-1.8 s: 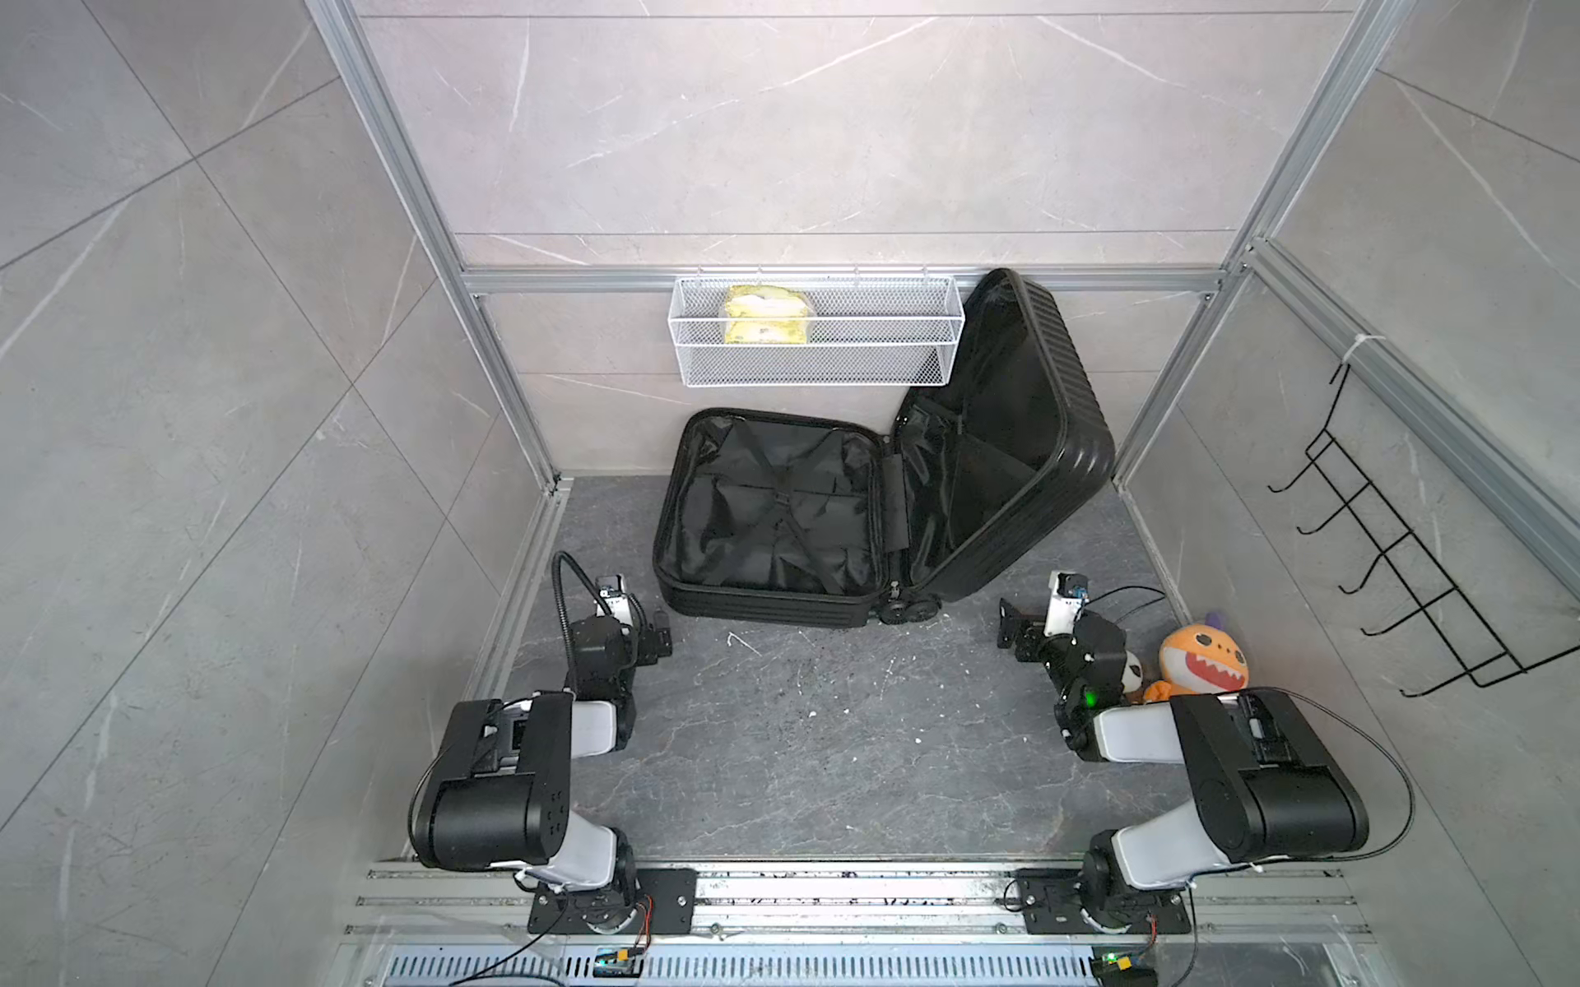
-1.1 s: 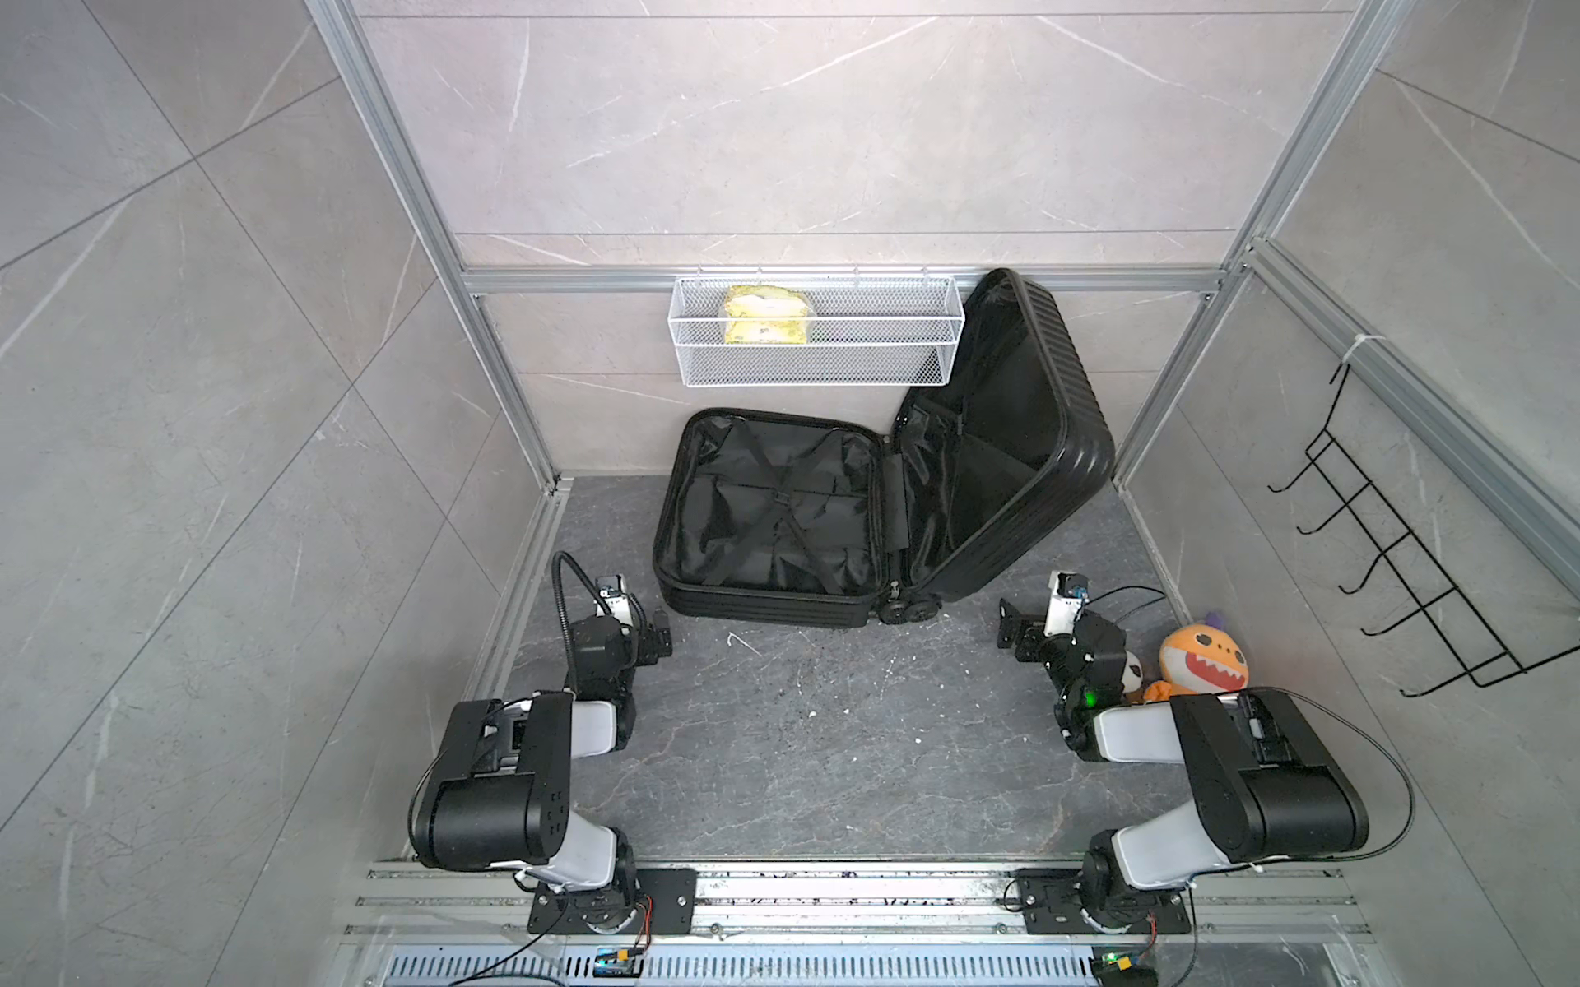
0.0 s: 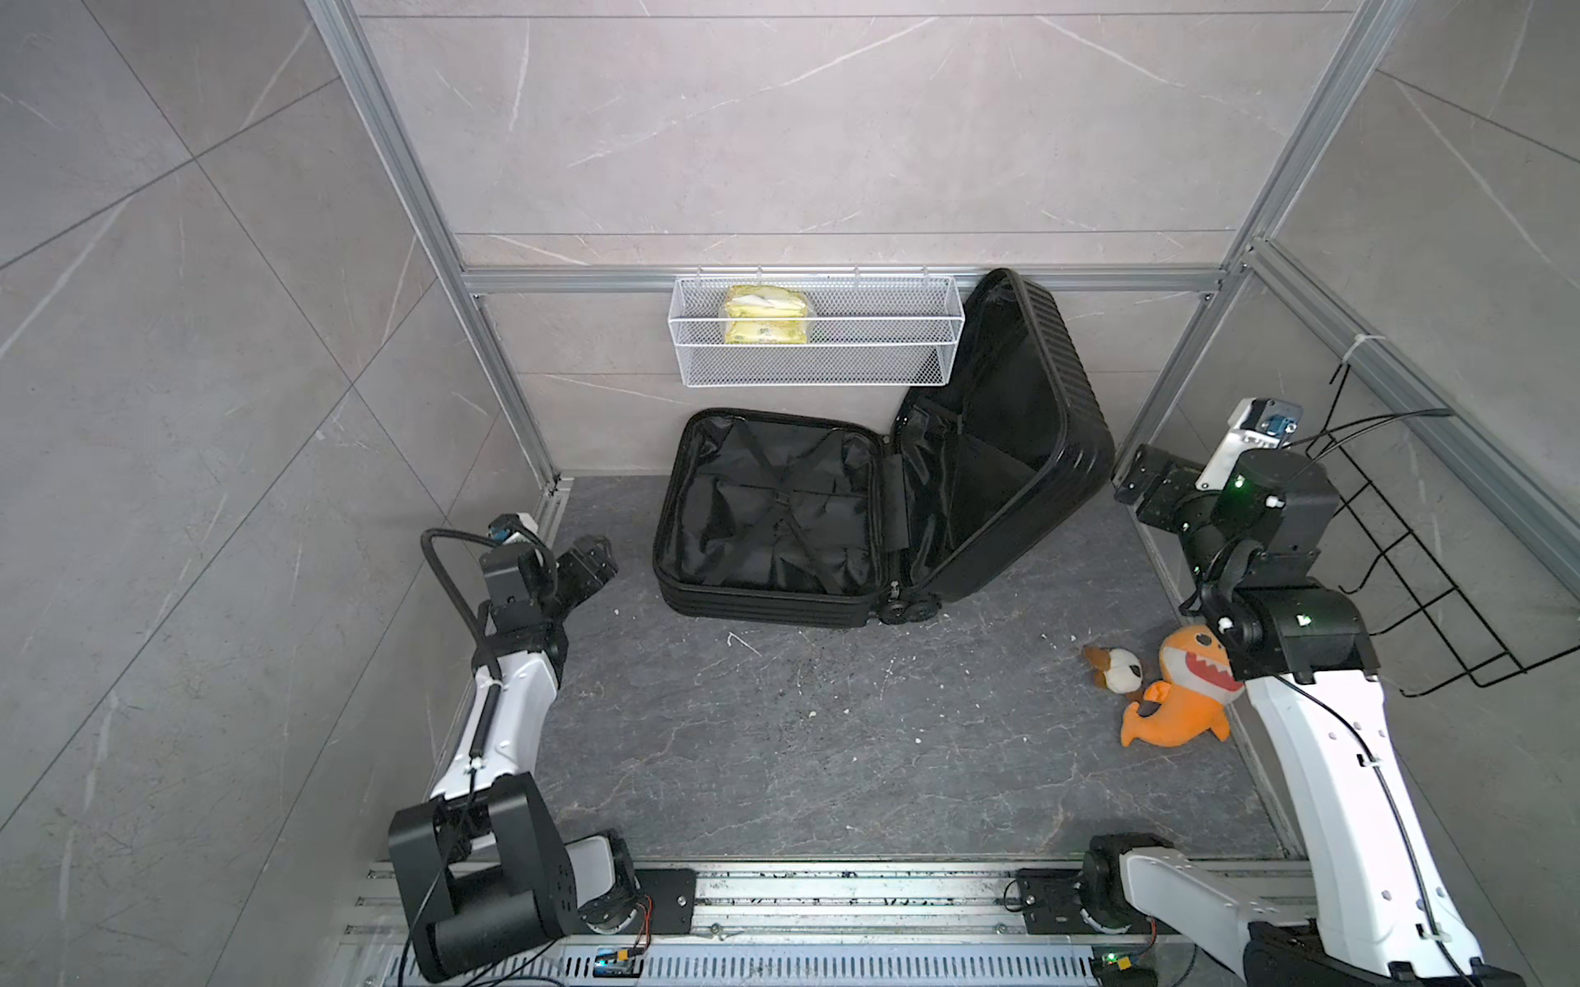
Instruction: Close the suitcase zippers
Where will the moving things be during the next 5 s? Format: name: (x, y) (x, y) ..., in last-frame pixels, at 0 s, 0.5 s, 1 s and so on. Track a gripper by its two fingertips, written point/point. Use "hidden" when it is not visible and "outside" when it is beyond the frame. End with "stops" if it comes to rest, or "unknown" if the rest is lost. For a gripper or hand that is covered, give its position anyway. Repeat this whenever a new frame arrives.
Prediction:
black hard-shell suitcase: (889, 481) (889, 481) (889, 481) (901, 487) (908, 495) (913, 503) (868, 526) (822, 549) (801, 561) (819, 553) (801, 541)
left gripper: (607, 550)/(615, 568) (648, 495)/(652, 514) (674, 495)/(675, 511) (695, 512)/(695, 527) (700, 521)/(699, 537) (701, 528)/(699, 545) (684, 516)/(682, 537) (667, 503)/(665, 528) (678, 488)/(676, 515) (772, 478)/(770, 505) (971, 520)/(964, 547)
right gripper: (1128, 461)/(1116, 491) (1118, 453)/(1108, 485) (1112, 457)/(1102, 488) (1121, 449)/(1113, 479) (1111, 429)/(1106, 456) (1096, 407)/(1094, 432) (1070, 484)/(1069, 505) (1045, 561)/(1044, 578) (1025, 609)/(1025, 623) (1013, 612)/(1013, 627) (997, 612)/(997, 627)

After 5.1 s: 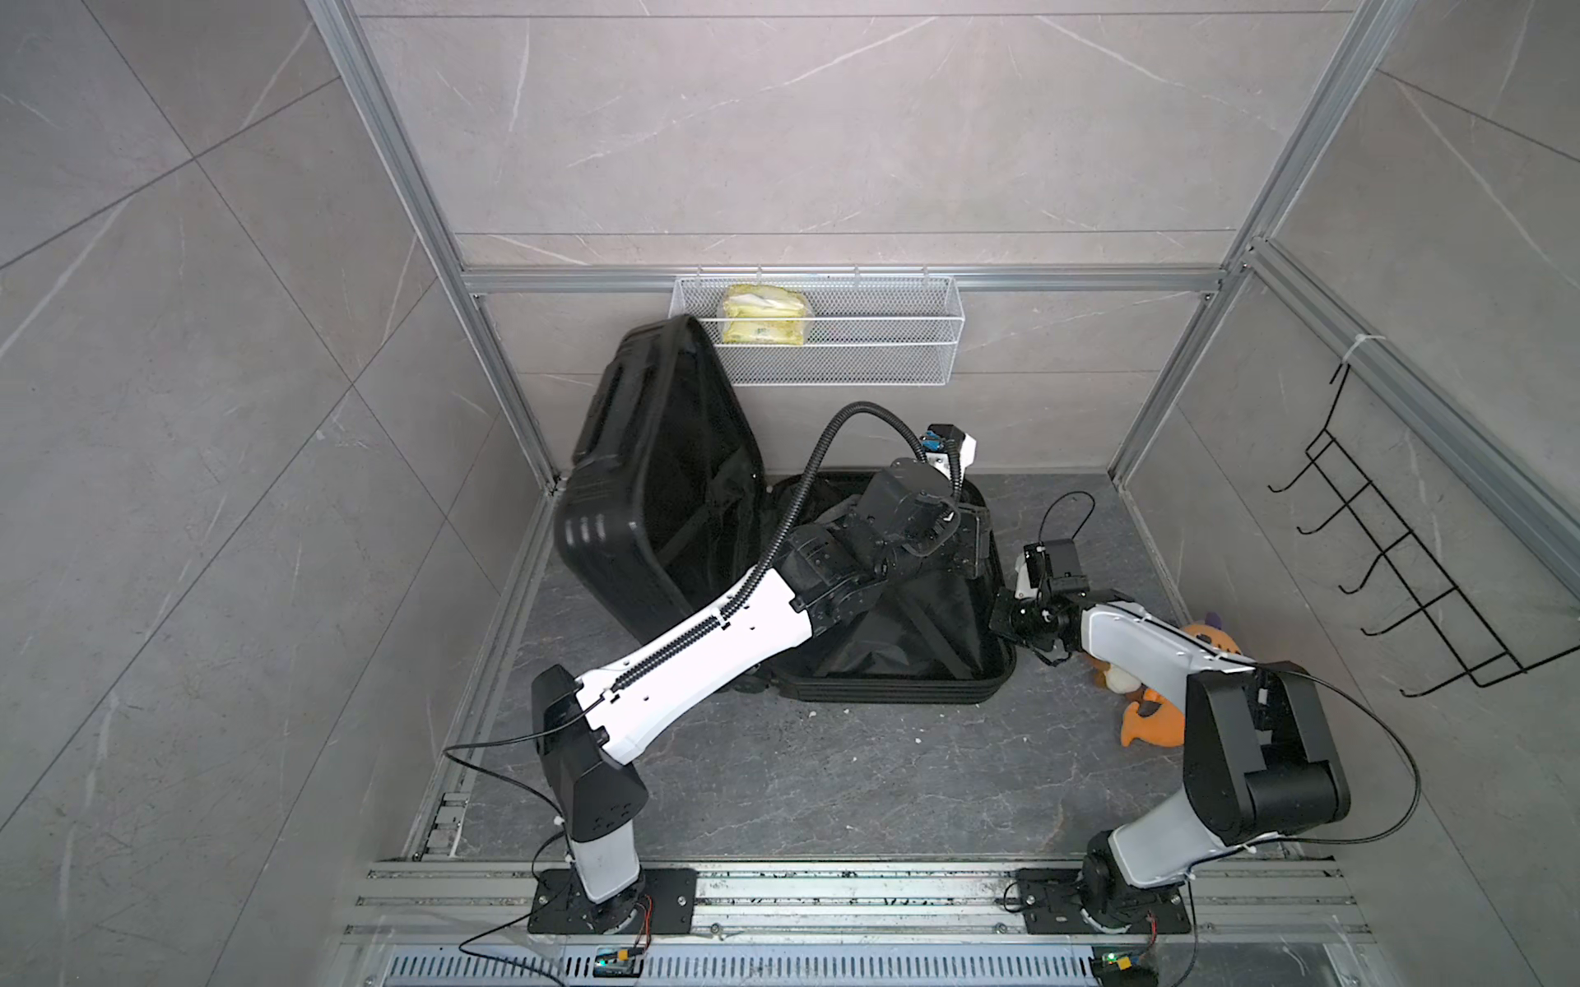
black hard-shell suitcase: (780, 543) (765, 543) (761, 543) (760, 543) (760, 543) (771, 543) (806, 538) (866, 537) (882, 559) stops
left gripper: (987, 533)/(983, 558) (958, 526)/(951, 553) (815, 491)/(807, 523) (579, 470)/(583, 498) (471, 453)/(476, 468) (544, 459)/(547, 471) (653, 462)/(655, 471) (751, 470)/(754, 480) (810, 504)/(809, 514) (908, 634)/(904, 642) (896, 668)/(890, 677)
right gripper: (995, 612)/(995, 627) (995, 614)/(995, 629) (995, 614)/(995, 629) (999, 614)/(999, 629) (1000, 614)/(1000, 629) (1004, 614)/(1004, 629) (1007, 614)/(1007, 629) (1014, 617)/(1014, 631) (1047, 602)/(1043, 622) (1071, 550)/(1064, 572) (1030, 524)/(1027, 542)

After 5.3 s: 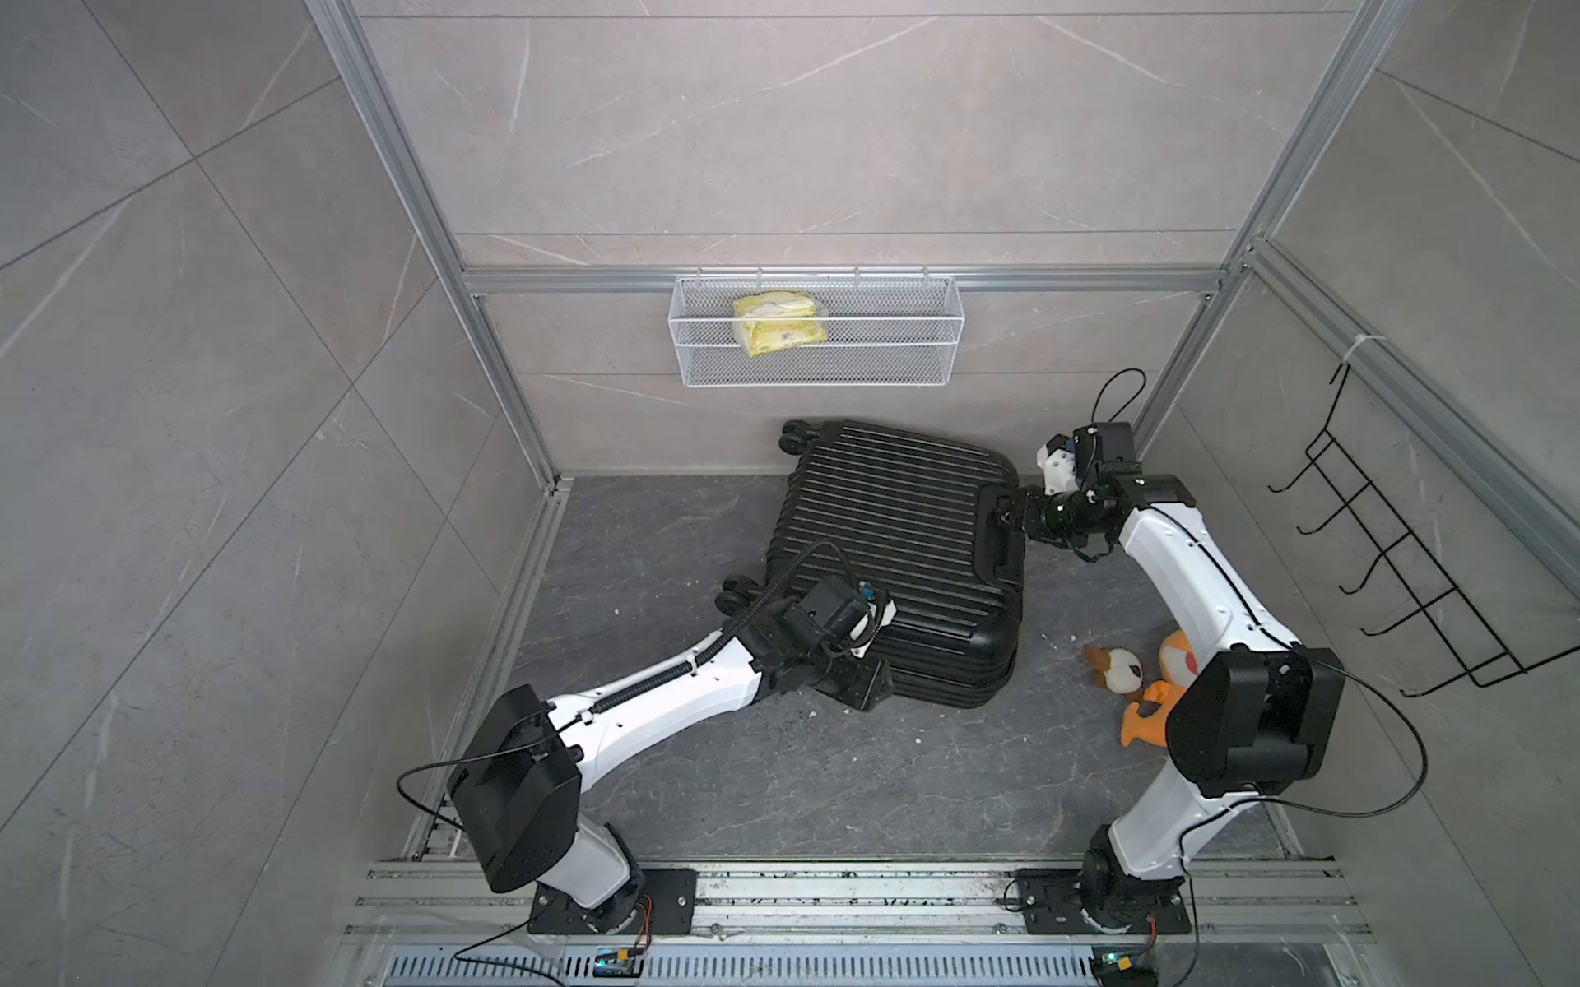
black hard-shell suitcase: (891, 560) (903, 557) (930, 555) (933, 555) (934, 556) (927, 564) (865, 573) (757, 551) (747, 533) (752, 528) (761, 528)
left gripper: (889, 688)/(881, 698) (818, 665)/(808, 681) (758, 619)/(746, 647) (778, 646)/(763, 663) (805, 634)/(792, 649) (825, 654)/(812, 669) (825, 691)/(812, 709) (834, 675)/(822, 694) (879, 630)/(867, 647) (908, 593)/(896, 611) (887, 583)/(876, 603)
right gripper: (1005, 508)/(1005, 523) (1006, 520)/(1006, 534) (1026, 503)/(1026, 518) (1034, 502)/(1034, 518) (1053, 498)/(1050, 519) (1067, 513)/(1063, 535) (1067, 533)/(1065, 555) (1043, 561)/(1042, 582) (964, 632)/(972, 657) (904, 665)/(916, 689) (885, 656)/(894, 675)

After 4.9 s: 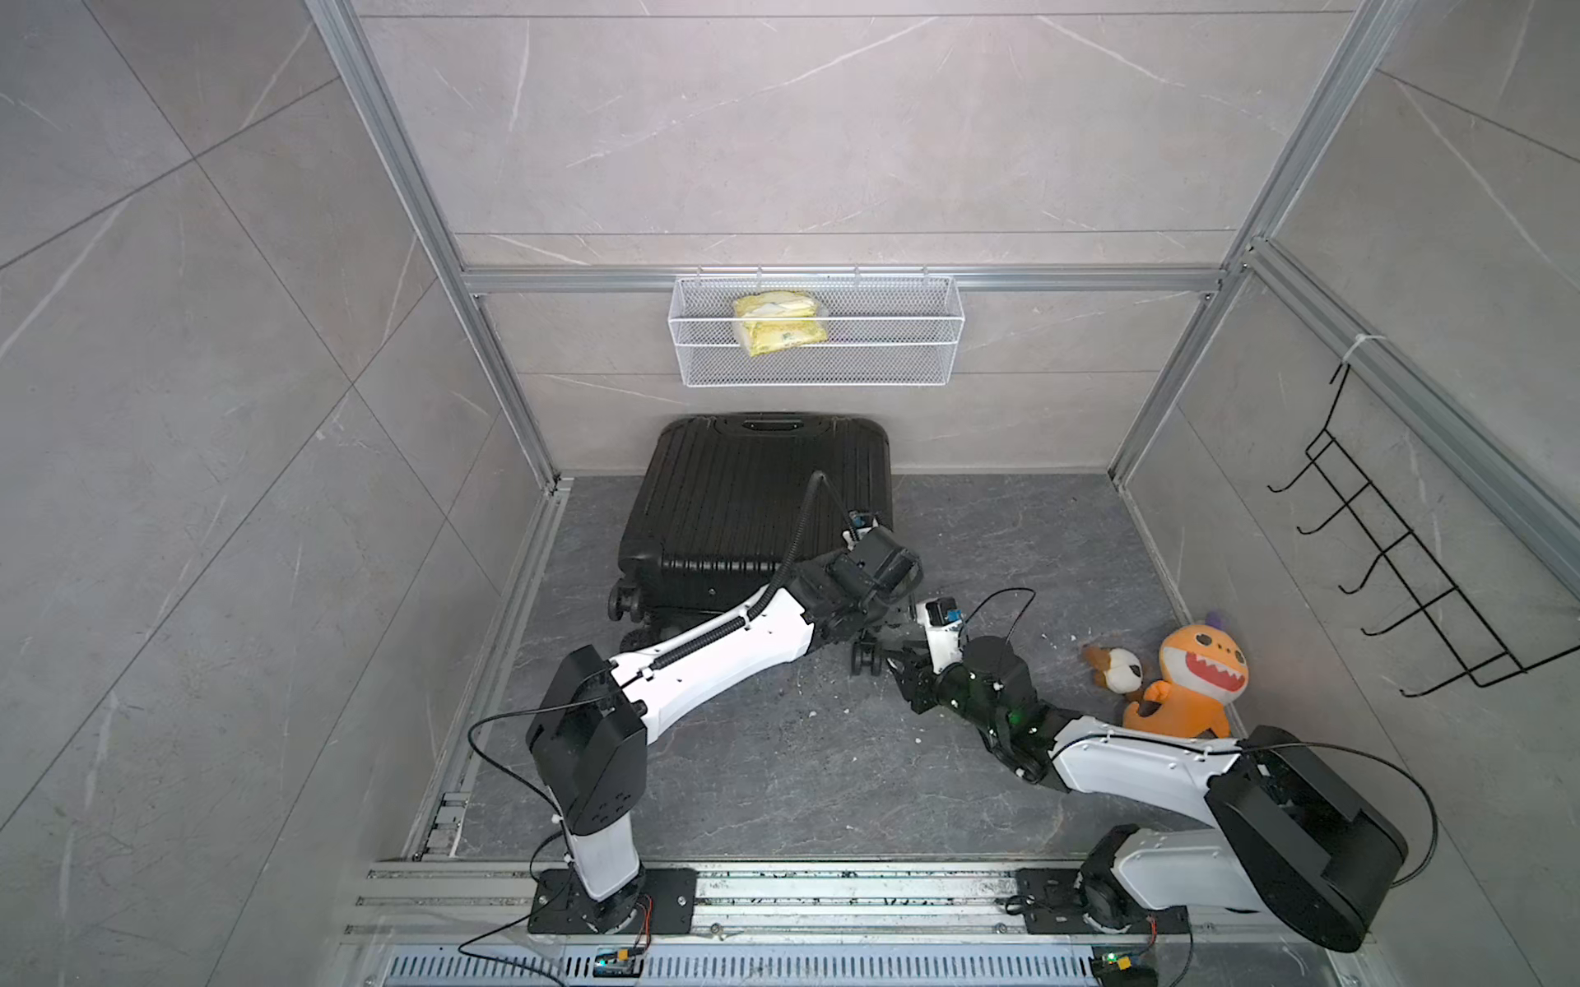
left gripper: (913, 582)/(901, 602) (779, 596)/(773, 617) (676, 604)/(674, 626) (661, 597)/(660, 617) (657, 595)/(657, 614) (657, 595)/(657, 614) (657, 595)/(657, 614) (657, 595)/(657, 614) (657, 595)/(657, 614) (660, 602)/(659, 623) (662, 618)/(659, 640)
right gripper: (886, 656)/(896, 676) (879, 653)/(888, 670) (873, 650)/(881, 665) (872, 647)/(879, 662) (869, 641)/(876, 655) (869, 633)/(874, 648) (866, 630)/(871, 644) (864, 631)/(869, 646) (864, 629)/(869, 644) (876, 629)/(881, 644) (899, 624)/(903, 640)

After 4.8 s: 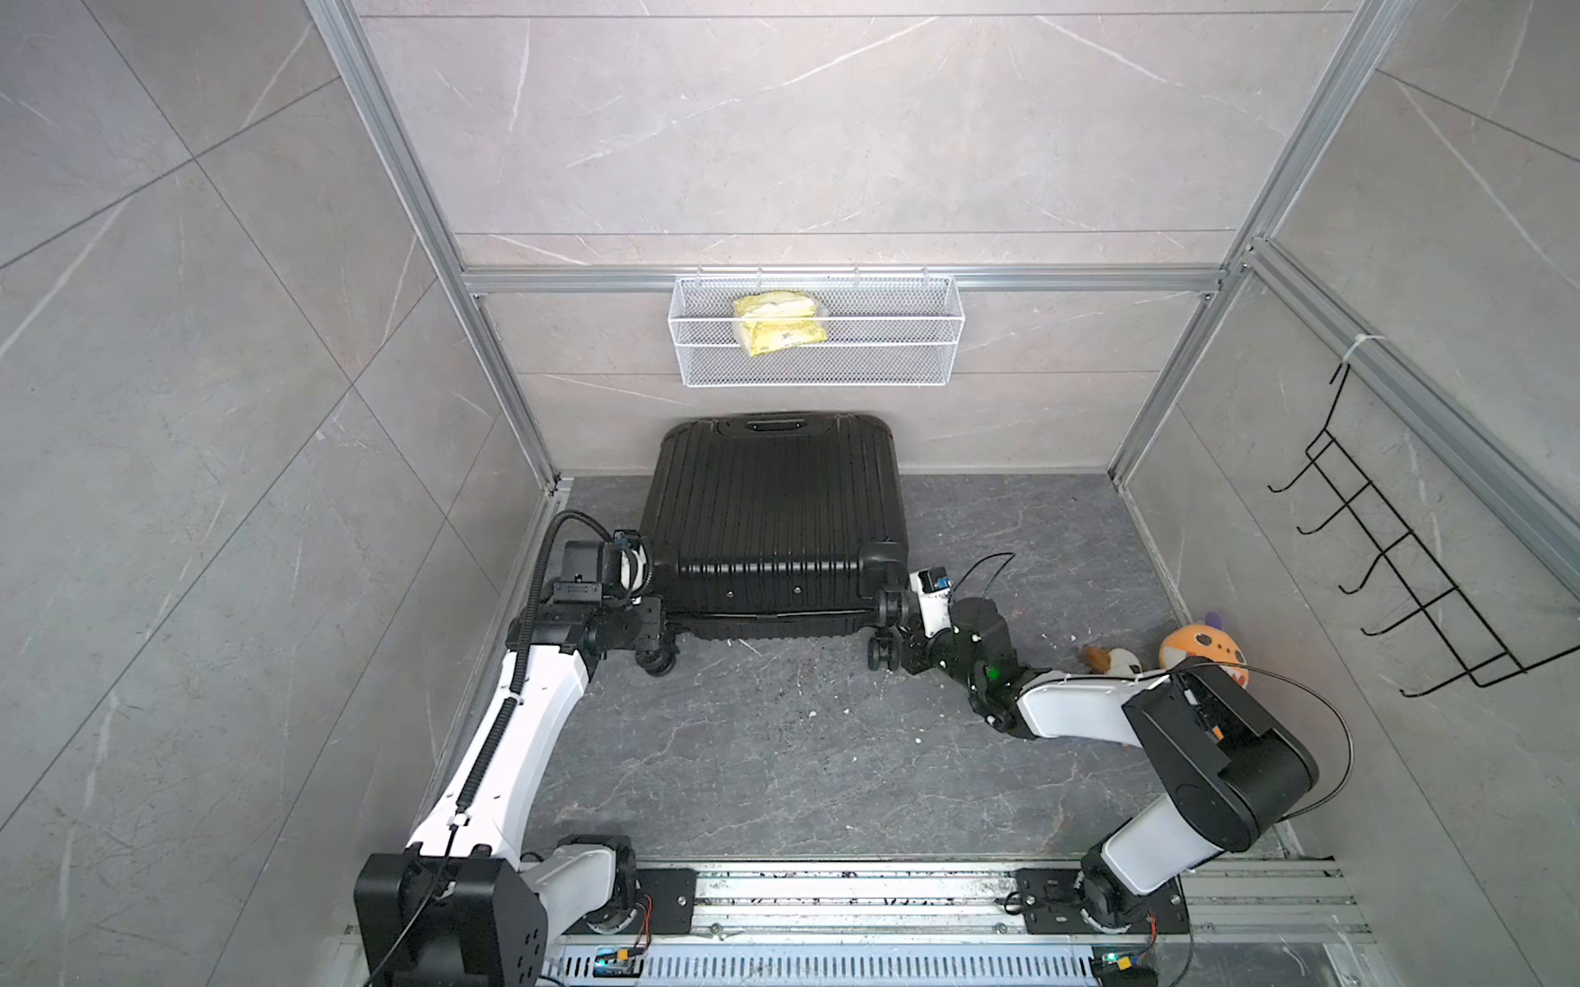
black hard-shell suitcase: (775, 526) (775, 526) (776, 526) (781, 529) (783, 531) (783, 531) (783, 531) (780, 529) (771, 535) (770, 548) (783, 570)
left gripper: (662, 617)/(659, 639) (662, 619)/(659, 642) (671, 615)/(668, 637) (715, 591)/(711, 617) (842, 586)/(832, 610) (950, 586)/(935, 605) (975, 586)/(961, 604) (975, 596)/(960, 613) (937, 620)/(922, 637) (879, 663)/(864, 682) (848, 694)/(833, 714)
right gripper: (891, 629)/(896, 644) (911, 612)/(913, 629) (910, 594)/(913, 609) (917, 593)/(920, 608) (921, 592)/(923, 607) (921, 592)/(923, 607) (921, 592)/(923, 607) (918, 595)/(920, 610) (912, 599)/(914, 614) (913, 587)/(916, 601) (939, 559)/(942, 574)

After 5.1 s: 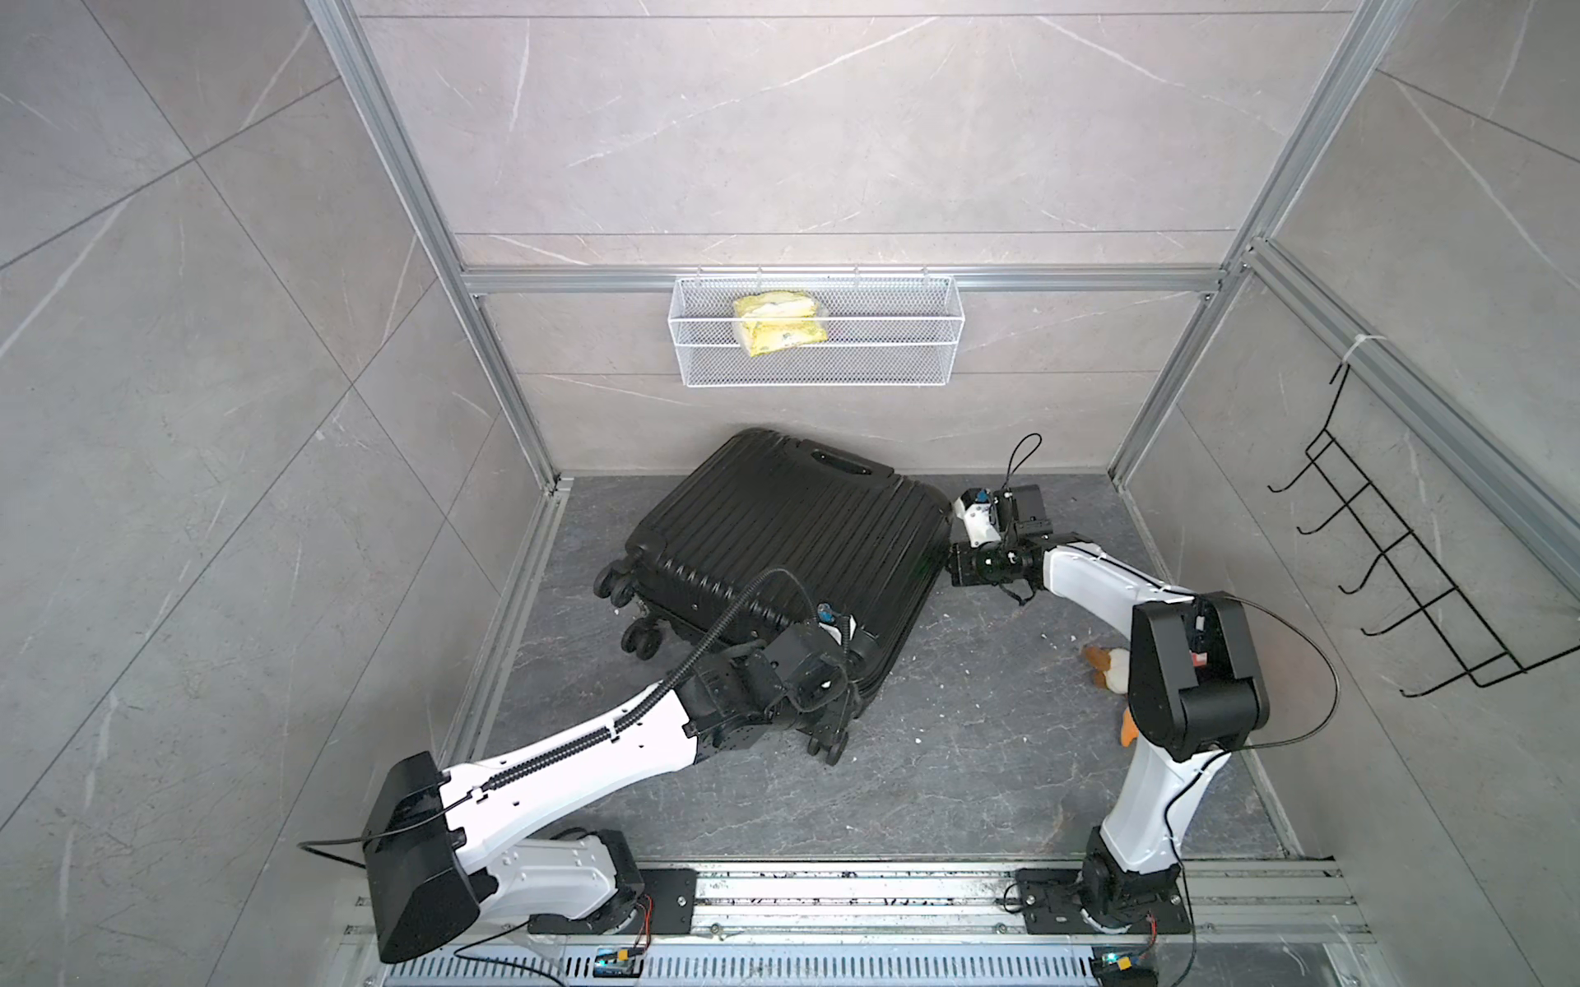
black hard-shell suitcase: (785, 572) (795, 572) (791, 574) (803, 569) (794, 580) (753, 612) (733, 627) (736, 628) (742, 630) stops
left gripper: (844, 698)/(829, 718) (844, 698)/(829, 718) (834, 714)/(819, 732) (812, 716)/(798, 735) (810, 679)/(797, 698) (855, 574)/(841, 592) (869, 514)/(854, 530) (861, 503)/(846, 518) stops
right gripper: (943, 555)/(945, 570) (955, 545)/(958, 560) (957, 556)/(961, 569) (970, 566)/(975, 578) (965, 583)/(970, 596) (933, 608)/(940, 622) (918, 619)/(926, 634) (921, 625)/(928, 640) (926, 635)/(933, 650) (930, 646)/(938, 661) (931, 649)/(938, 664)

